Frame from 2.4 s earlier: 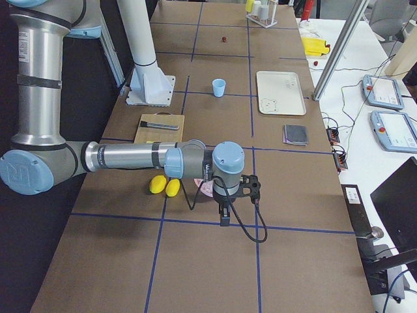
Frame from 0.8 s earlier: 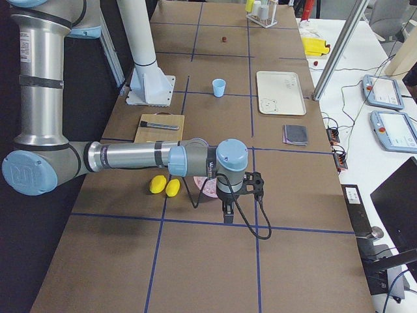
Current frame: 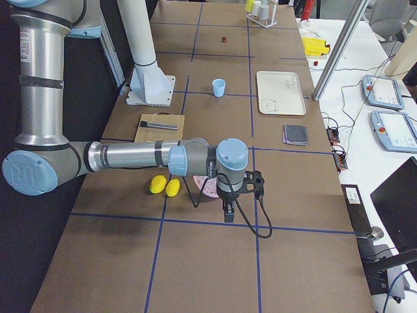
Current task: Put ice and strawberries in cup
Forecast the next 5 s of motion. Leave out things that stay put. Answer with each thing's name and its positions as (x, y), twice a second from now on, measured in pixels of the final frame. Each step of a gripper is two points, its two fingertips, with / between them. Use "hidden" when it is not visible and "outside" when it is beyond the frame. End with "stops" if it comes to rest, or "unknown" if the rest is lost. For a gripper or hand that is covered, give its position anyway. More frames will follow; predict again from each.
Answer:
black robot gripper: (229, 222)/(229, 218) (231, 210)/(231, 206) (233, 198)/(233, 194) (235, 186)/(235, 182) (222, 186)/(218, 182) (218, 186)/(213, 182) (216, 185)/(210, 182) stops

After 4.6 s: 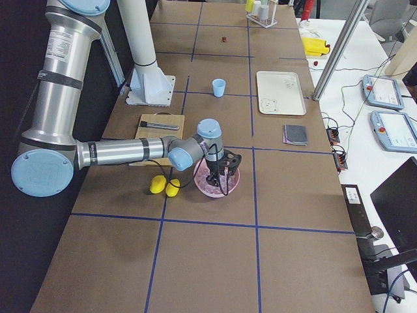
clear ice cube: (212, 184) (213, 182) (215, 178) (220, 171) (225, 162) (227, 137) (228, 113) (229, 94) (226, 88) (223, 83) (220, 78)
black robot gripper: (214, 185)/(209, 182) (215, 183)/(210, 180) (217, 179)/(213, 177) (220, 171)/(220, 169) (224, 162)/(227, 161) (225, 138)/(228, 136) (227, 114)/(229, 112) (228, 94)/(229, 92) (225, 89)/(226, 87) (222, 83)/(223, 81) (221, 80)/(221, 78)

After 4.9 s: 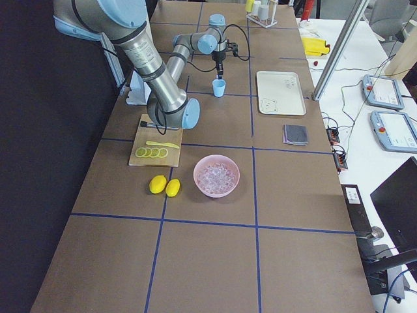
black robot gripper: (220, 79)/(220, 77) (224, 82)/(224, 80) (228, 86)/(229, 83) (231, 93)/(233, 90) (232, 114)/(236, 111) (233, 135)/(239, 131) (231, 154)/(238, 151) (228, 173)/(235, 170) (225, 175)/(232, 173) stops

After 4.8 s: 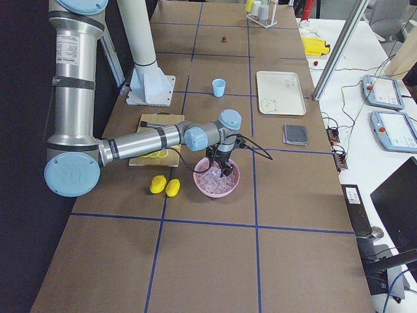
clear ice cube: (225, 175) (229, 169) (233, 163) (237, 157) (236, 131) (232, 104) (222, 83) (220, 80) (219, 79) hidden hidden
black robot gripper: (222, 176)/(229, 174) (226, 170)/(232, 168) (231, 164)/(236, 162) (235, 158)/(239, 156) (235, 132)/(238, 130) (231, 105)/(233, 103) (222, 83)/(223, 81) (220, 80)/(221, 78) (220, 80)/(220, 78) (222, 83)/(222, 81) (226, 103)/(229, 101)

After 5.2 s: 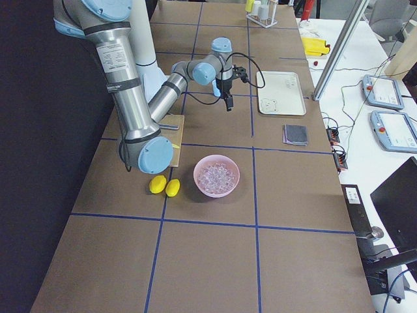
clear ice cube: (216, 184) (216, 184) (216, 184) (216, 184) (216, 184) (216, 184) (216, 184) (216, 181) (216, 177) (216, 173) (228, 151)
black robot gripper: (228, 111)/(231, 108) (228, 139)/(233, 136) (227, 162)/(233, 159) (224, 172)/(230, 169) (221, 182)/(227, 179) (218, 183)/(224, 181) (214, 184)/(220, 182) (214, 182)/(219, 180) (213, 178)/(219, 176) (213, 174)/(219, 172) (226, 153)/(230, 151)

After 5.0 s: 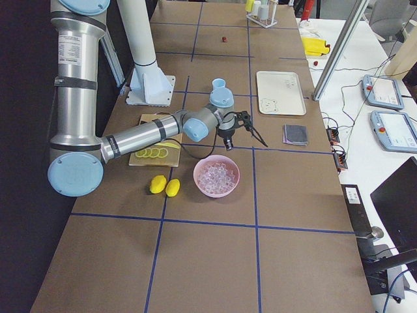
clear ice cube: (229, 149) (227, 121) (224, 92) (222, 79) (220, 82) hidden hidden hidden hidden hidden hidden
black robot gripper: (227, 151)/(231, 149) (225, 122)/(228, 120) (223, 93)/(225, 91) (221, 80)/(222, 78) (220, 82)/(221, 80) (220, 82)/(221, 80) (227, 85)/(228, 82) (233, 106)/(235, 104) (234, 143)/(237, 141) (235, 179)/(240, 177) (235, 199)/(241, 196)

